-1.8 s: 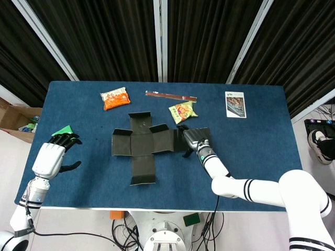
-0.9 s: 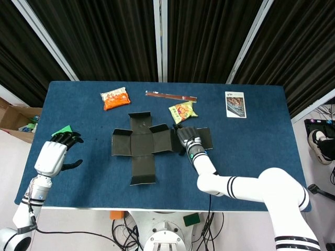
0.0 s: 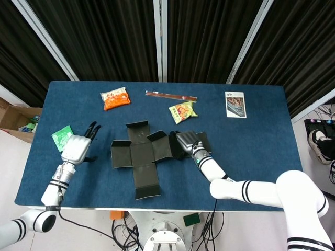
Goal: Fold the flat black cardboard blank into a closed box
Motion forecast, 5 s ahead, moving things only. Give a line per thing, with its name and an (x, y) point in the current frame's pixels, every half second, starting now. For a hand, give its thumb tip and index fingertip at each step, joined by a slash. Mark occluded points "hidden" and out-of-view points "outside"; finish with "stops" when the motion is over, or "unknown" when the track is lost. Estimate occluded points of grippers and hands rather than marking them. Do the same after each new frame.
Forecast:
black cardboard box: (151, 154) (150, 155) (152, 154) (155, 152) (155, 154) (155, 155) (154, 154) (151, 151) (150, 149) (149, 146) (148, 144)
left robot hand: (97, 157)/(100, 126) (107, 159)/(110, 125) (120, 161)/(120, 126) (129, 164)/(126, 129) (130, 166)/(124, 135) (132, 166)/(126, 137) (132, 169)/(132, 139) (134, 171)/(136, 141) (137, 171)/(138, 141) (138, 169)/(137, 141) (136, 167)/(134, 140)
right robot hand: (180, 157)/(171, 133) (178, 158)/(169, 133) (176, 158)/(167, 133) (175, 157)/(165, 132) (174, 156)/(163, 132) (171, 154)/(158, 133) (166, 155)/(151, 135) (161, 157)/(144, 137) (158, 157)/(140, 137) (157, 156)/(135, 136) (157, 153)/(135, 132)

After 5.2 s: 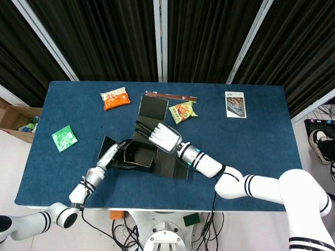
black cardboard box: (147, 143) (134, 132) (123, 118) (127, 120) (126, 123) (131, 130) (135, 138) (137, 143) stops
left robot hand: (136, 167)/(132, 140) (125, 157)/(115, 132) (115, 143)/(103, 125) (119, 146)/(108, 129) (122, 151)/(114, 129) (127, 157)/(122, 131) (132, 163)/(127, 137) (134, 170)/(129, 144) (133, 173)/(129, 145) stops
right robot hand: (157, 152)/(136, 130) (182, 142)/(164, 111) (189, 143)/(185, 108) (156, 142)/(140, 111) (147, 145)/(127, 120) (144, 154)/(128, 136) (144, 161)/(135, 148) (146, 167)/(137, 156) (146, 169)/(136, 160) stops

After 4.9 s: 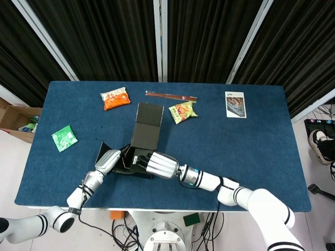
black cardboard box: (138, 145) (137, 145) (139, 145) (139, 144) (138, 143) (139, 141) (139, 139) (140, 137) (137, 129) (137, 123) (137, 121)
left robot hand: (135, 173)/(130, 145) (135, 172)/(130, 146) (136, 172)/(132, 145) (137, 170)/(131, 145) (137, 170)/(131, 144) (137, 169)/(130, 143) (137, 168)/(130, 141) (137, 165)/(131, 139) (136, 158)/(128, 134) (137, 152)/(127, 129) (138, 151)/(128, 127)
right robot hand: (147, 172)/(138, 162) (147, 172)/(137, 163) (149, 173)/(142, 165) (150, 173)/(144, 165) (151, 172)/(145, 164) (151, 171)/(145, 163) (153, 168)/(145, 158) (159, 163)/(148, 145) (170, 164)/(170, 133) (157, 161)/(161, 127) (147, 154)/(155, 122)

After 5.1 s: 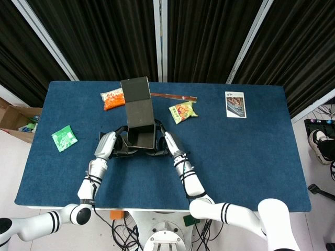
black cardboard box: (138, 121) (138, 116) (151, 101) (151, 105) (150, 116) (149, 118) (147, 120) (145, 122) (145, 124) (146, 128) (149, 130)
left robot hand: (138, 151)/(128, 127) (132, 152)/(126, 125) (122, 152)/(113, 124) (127, 163)/(130, 143) (127, 145)/(130, 126) (131, 146)/(135, 124) (134, 147)/(139, 126) (134, 153)/(141, 131) (135, 156)/(142, 136) (138, 162)/(146, 146) (141, 165)/(149, 150)
right robot hand: (146, 153)/(155, 121) (146, 146)/(158, 120) (155, 131)/(172, 107) (157, 138)/(172, 111) (155, 152)/(166, 124) (154, 154)/(165, 126) (153, 155)/(163, 127) (153, 155)/(160, 127) (154, 156)/(160, 129) (157, 160)/(161, 132) (161, 162)/(164, 134)

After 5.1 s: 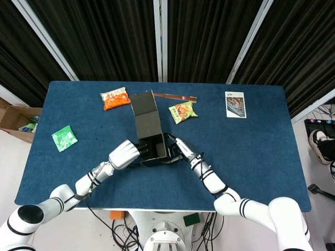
black cardboard box: (150, 130) (150, 131) (149, 131) (147, 129) (148, 126) (150, 123) (150, 121) (147, 121) (153, 125) stops
left robot hand: (141, 165)/(149, 151) (141, 165)/(150, 152) (141, 164)/(149, 152) (139, 163)/(147, 150) (136, 161)/(143, 148) (132, 160)/(140, 144) (128, 159)/(138, 135) (128, 158)/(132, 127) (130, 161)/(129, 127) (130, 161)/(128, 128) (136, 157)/(135, 125)
right robot hand: (161, 162)/(164, 134) (161, 163)/(165, 134) (161, 163)/(164, 134) (160, 162)/(162, 133) (159, 159)/(164, 131) (159, 156)/(165, 128) (159, 154)/(165, 126) (157, 154)/(161, 124) (162, 160)/(167, 129) (176, 156)/(177, 120) (185, 151)/(188, 113)

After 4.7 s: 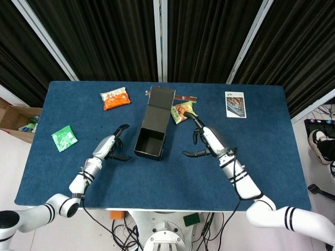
black cardboard box: (154, 125) (154, 125) (154, 124) (158, 123) (159, 137) (150, 148) (148, 149) (146, 149) (147, 146) (147, 142) (150, 143)
left robot hand: (131, 158)/(129, 126) (139, 156)/(139, 125) (146, 154)/(141, 128) (149, 157)/(143, 128) (150, 161)/(148, 130) (137, 155)/(141, 128) (134, 159)/(134, 128) (130, 161)/(127, 128) (124, 158)/(118, 125) (121, 156)/(116, 123) (115, 154)/(111, 120)
right robot hand: (182, 152)/(184, 113) (187, 151)/(191, 113) (191, 151)/(193, 115) (186, 137)/(194, 107) (169, 110)/(159, 101) (144, 152)/(142, 122) (146, 152)/(143, 122) (147, 149)/(144, 123) (149, 142)/(145, 128) (152, 146)/(146, 130) (159, 145)/(153, 123)

